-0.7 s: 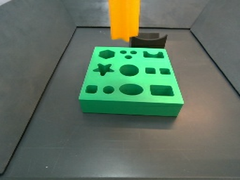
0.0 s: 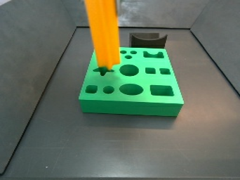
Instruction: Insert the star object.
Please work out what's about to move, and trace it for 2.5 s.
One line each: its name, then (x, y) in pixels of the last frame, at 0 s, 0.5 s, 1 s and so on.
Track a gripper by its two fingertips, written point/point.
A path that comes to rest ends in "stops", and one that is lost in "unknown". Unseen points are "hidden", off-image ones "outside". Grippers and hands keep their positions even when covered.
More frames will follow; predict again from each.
orange star peg: (104, 30) (99, 39) (99, 41) (100, 39) (101, 41) (101, 51)
robot gripper: (89, 14)/(118, 16) (85, 27)/(113, 30) (86, 30)/(112, 33) (88, 28)/(114, 32) (90, 31)/(115, 34) (90, 43)/(114, 46)

